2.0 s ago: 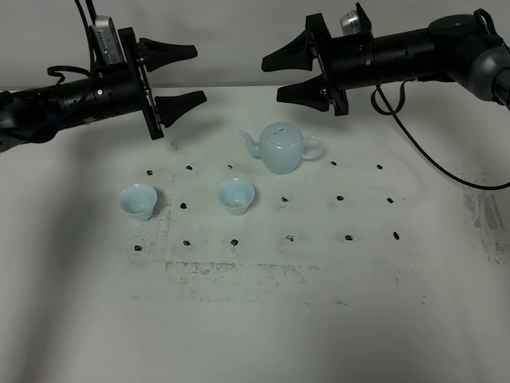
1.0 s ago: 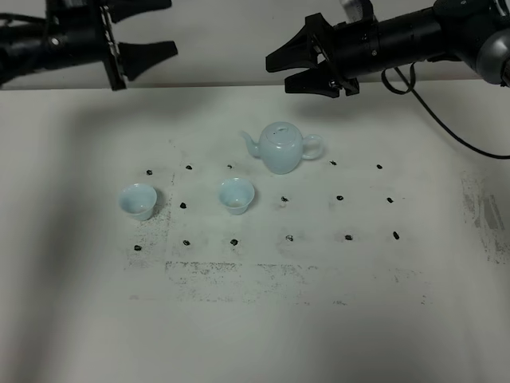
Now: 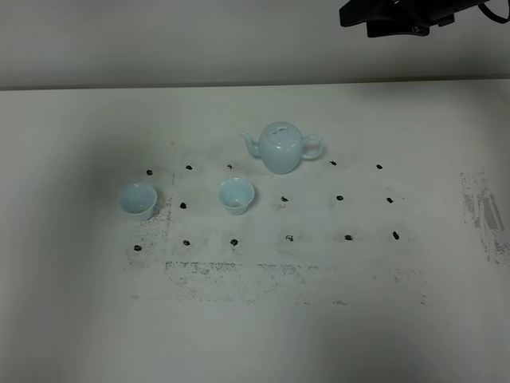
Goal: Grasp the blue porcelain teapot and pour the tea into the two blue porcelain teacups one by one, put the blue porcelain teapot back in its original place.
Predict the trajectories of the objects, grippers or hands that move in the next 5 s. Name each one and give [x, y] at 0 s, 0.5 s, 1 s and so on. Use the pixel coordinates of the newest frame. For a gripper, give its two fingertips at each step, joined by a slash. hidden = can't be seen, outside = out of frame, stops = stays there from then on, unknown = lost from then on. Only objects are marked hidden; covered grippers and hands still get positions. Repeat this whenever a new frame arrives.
right gripper: [340, 18]/[367, 30] [340, 18]/[367, 30] [340, 18]/[367, 30] [340, 18]/[368, 30] [341, 22]/[368, 32] [341, 32]/[369, 38] [340, 42]/[370, 44] [339, 55]/[368, 53] [333, 76]/[360, 67] [328, 97]/[352, 81] [317, 128]/[341, 109]

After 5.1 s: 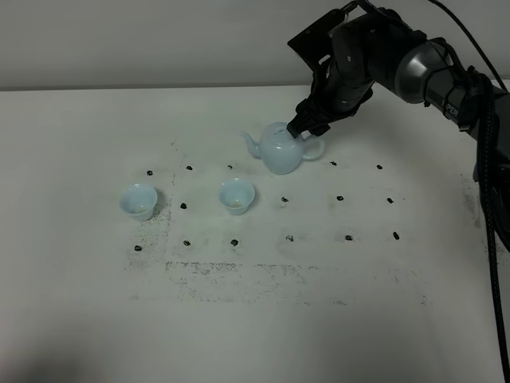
right gripper: [316, 133]/[339, 114] [319, 145]/[350, 123] [314, 159]/[343, 139] [320, 143]/[354, 124] [326, 154]/[363, 136] [326, 178]/[361, 159] [324, 188]/[357, 168] [303, 172]/[334, 156] [295, 172]/[326, 156] [295, 173]/[325, 157] [297, 176]/[325, 160]

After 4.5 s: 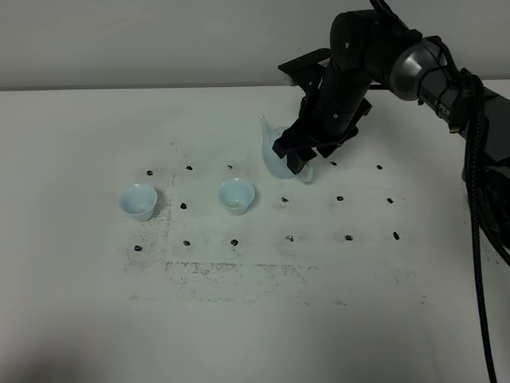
pale blue porcelain teapot: [285, 152] [285, 152] [285, 152] [285, 152] [285, 152] [285, 152] [285, 152] [285, 152] [287, 150] [288, 149] [286, 141]
right gripper: [295, 173]/[325, 157] [296, 175]/[325, 160] [298, 178]/[325, 163] [299, 182]/[326, 168] [299, 181]/[326, 168] [298, 179]/[325, 166] [297, 179]/[324, 166] [297, 178]/[321, 168] [300, 176]/[313, 170] [303, 176]/[310, 171] [303, 168]/[310, 163]

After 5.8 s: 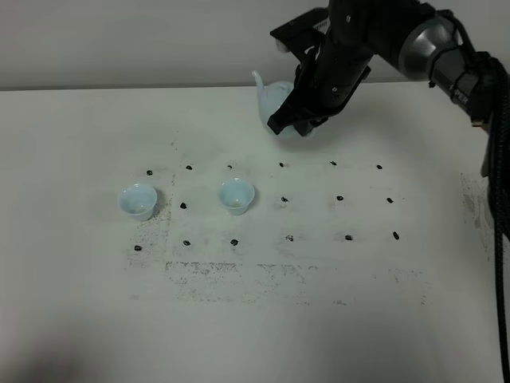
pale blue porcelain teapot: [281, 109] [297, 109] [292, 143] [262, 142] [221, 130] [184, 144] [183, 149] [175, 147] [175, 146] [173, 147] [169, 151]
right gripper: [302, 134]/[308, 130] [322, 139]/[329, 135] [320, 166]/[326, 161] [292, 156]/[296, 150] [253, 136]/[255, 130] [216, 141]/[215, 135] [213, 142]/[209, 136] [203, 138]/[199, 132] [201, 134]/[196, 130] [197, 134]/[193, 130] [192, 138]/[188, 134]

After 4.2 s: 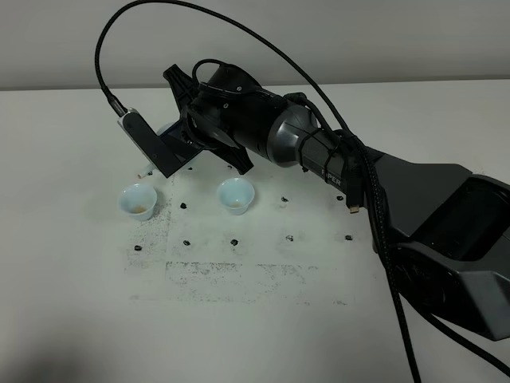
pale blue porcelain teapot: [175, 145] [171, 149] [169, 151] [169, 149] [169, 147] [168, 146] [168, 145] [167, 143] stops
right gripper: [200, 132]/[195, 128] [195, 136]/[190, 132] [192, 137]/[187, 133] [192, 135]/[187, 131] [191, 134]/[187, 130] [191, 133]/[186, 129] [190, 131]/[185, 127] [188, 129]/[184, 125] stops

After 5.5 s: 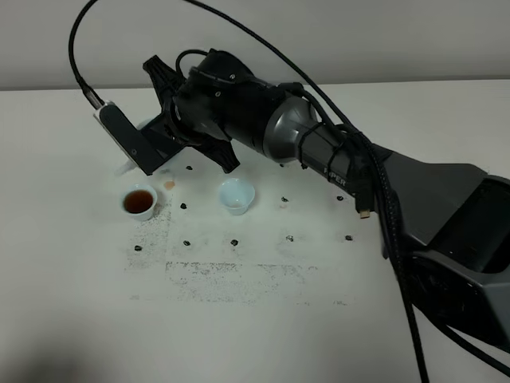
pale blue porcelain teapot: [157, 140] [140, 112] [155, 136] [172, 158] [181, 149] [224, 95] [254, 104] [255, 102] [269, 89] [294, 94] [297, 108]
right gripper: [184, 128]/[180, 123] [173, 121]/[175, 114] [182, 154]/[187, 148] [196, 177]/[201, 171] [205, 167]/[211, 162] [250, 116]/[256, 110] [278, 122]/[284, 117] [281, 121]/[286, 115] [299, 109]/[305, 103] [329, 110]/[332, 104] [332, 123]/[335, 117]

